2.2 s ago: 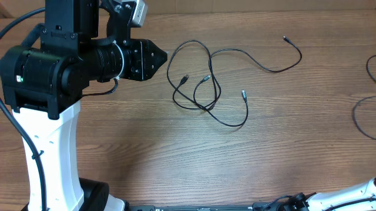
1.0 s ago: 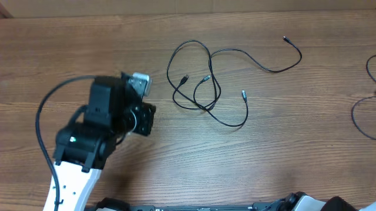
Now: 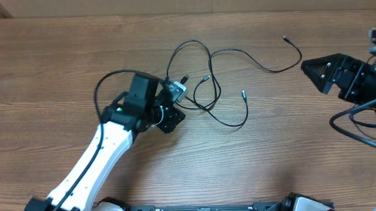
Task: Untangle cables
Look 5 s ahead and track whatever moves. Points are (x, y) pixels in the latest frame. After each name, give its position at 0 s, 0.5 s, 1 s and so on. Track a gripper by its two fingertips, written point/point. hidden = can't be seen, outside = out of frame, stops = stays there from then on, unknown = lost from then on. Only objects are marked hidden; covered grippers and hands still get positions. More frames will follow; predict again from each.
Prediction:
black cable with black USB plugs: (230, 75) (230, 75) (230, 75) (231, 73) (231, 72) (231, 72) (231, 72) (231, 69) (232, 60) (218, 45) (197, 38)
black cable with silver plugs: (206, 87) (206, 87) (206, 87) (206, 87) (206, 87) (206, 87) (206, 87) (207, 87) (207, 90) (182, 106) (166, 105)
robot's left gripper: (175, 110)/(185, 117) (184, 100)/(195, 113) (187, 100)/(193, 108) (188, 100)/(192, 105) (191, 96)/(191, 97) (192, 65)/(201, 77) (197, 97)/(203, 109) (195, 107)/(195, 107) (193, 76)/(193, 76) (179, 40)/(179, 40) outside
robot's right gripper: (302, 71)/(330, 78) (285, 76)/(314, 78) (285, 75)/(314, 75) (285, 74)/(315, 74) (286, 74)/(316, 73) (288, 73)/(319, 71) (287, 73)/(319, 71) (288, 73)/(319, 71) (284, 68)/(314, 67) (258, 71)/(284, 57) (228, 65)/(248, 48)

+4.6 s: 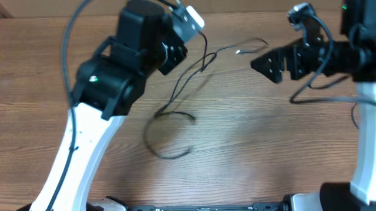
black cable with black USB plugs: (214, 42) (192, 37) (181, 35) (178, 35) (182, 42) (189, 51) (272, 66) (333, 72) (283, 60) (216, 72) (206, 82)
black cable with silver plugs: (176, 109) (164, 104) (159, 102) (159, 102) (160, 103) (166, 105) (243, 93) (309, 82) (303, 75) (274, 78) (268, 84)
robot's left gripper: (173, 29)/(173, 29) outside outside outside outside outside outside outside/(171, 2) (185, 41)/(189, 47) (191, 54)/(194, 58) (215, 44)/(228, 73)
robot's right gripper: (253, 66)/(277, 52) (221, 63)/(241, 46) (191, 65)/(204, 40) (177, 63)/(185, 33) (173, 52)/(174, 46) (191, 37)/(191, 37) (322, 11)/(322, 11) outside outside outside (279, 19)/(295, 15)

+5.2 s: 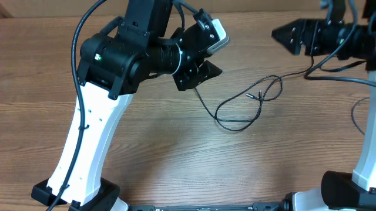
black cable with black USB plugs: (206, 82) (206, 82) (206, 82) (206, 82) (206, 82) (206, 82) (206, 82) (205, 82) (202, 80) (193, 75) (184, 71)
black cable with silver plugs: (268, 84) (268, 84) (268, 84) (268, 84) (268, 84) (268, 84) (268, 84) (268, 83) (266, 79) (253, 69) (240, 59)
robot's left gripper: (211, 56)/(219, 71) (190, 51)/(202, 62) (188, 53)/(201, 62) (187, 53)/(201, 63) (187, 54)/(201, 64) (187, 55)/(202, 64) (187, 55)/(203, 65) (187, 55)/(202, 65) (187, 57)/(202, 67) (183, 60)/(198, 69) (187, 52)/(202, 62)
robot's right gripper: (274, 41)/(293, 38) (257, 76)/(277, 76) (241, 120)/(259, 121) (226, 127)/(240, 125) (222, 131)/(240, 129) (215, 128)/(233, 124) (216, 127)/(230, 123) (222, 126)/(222, 126) (216, 88)/(216, 88) (243, 1)/(243, 1) outside

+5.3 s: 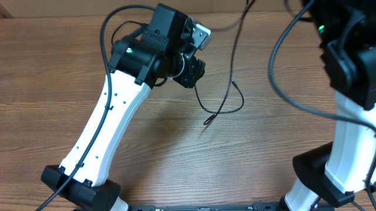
black cable with silver plugs: (232, 53) hidden hidden (375, 27) (375, 27) hidden hidden (375, 27) stops
robot's left gripper: (189, 66)/(203, 75) (187, 73)/(201, 81) (193, 74)/(206, 82) (195, 77)/(202, 81) (166, 103)/(176, 108) (139, 87)/(151, 88) (138, 88)/(149, 88) (143, 89)/(155, 90) (145, 87)/(158, 89) (147, 85)/(160, 87) (150, 83)/(163, 85)
robot's right gripper: outside outside outside outside outside (319, 4)/(360, 9) (246, 52)/(277, 49) (216, 83)/(238, 79) (201, 82)/(222, 76) (191, 81)/(207, 74) (193, 78)/(202, 74)

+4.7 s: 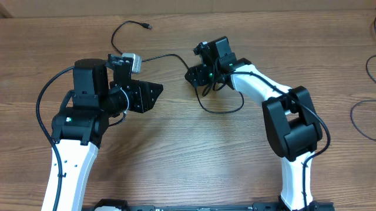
black cable with black USB plugs: (179, 68) (179, 68) (174, 69) (236, 57) (298, 45) (360, 33) stops
robot's left gripper: (149, 85)/(162, 87) (151, 82)/(163, 84) (153, 82)/(165, 84) (153, 82)/(165, 84) (153, 83)/(166, 85) (164, 82)/(176, 85) (165, 85)/(176, 89) (129, 109)/(150, 119) (116, 107)/(140, 115) (111, 106)/(134, 111) (111, 102)/(138, 105)
robot's right gripper: (190, 78)/(205, 71) (191, 79)/(198, 76) (186, 84)/(186, 84) (221, 6)/(221, 6) outside outside outside outside (365, 39)/outside (315, 86)/(360, 83) (284, 131)/(319, 128)

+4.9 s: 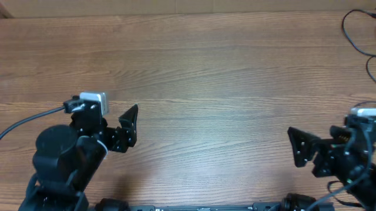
robot's left gripper: (109, 103)/(137, 106) (115, 113)/(132, 114) (107, 122)/(139, 120) (120, 105)/(149, 107) (115, 110)/(144, 108) (77, 108)/(114, 106) (70, 123)/(103, 112) (87, 129)/(118, 120) stops
robot's right gripper: (290, 132)/(328, 129) (270, 116)/(299, 110) (269, 116)/(297, 113) (268, 121)/(295, 120) (268, 121)/(295, 120) (268, 121)/(295, 120) (268, 121)/(295, 120) (268, 121)/(295, 120) (268, 121)/(295, 120) (268, 121)/(295, 120) (285, 111)/(321, 110)

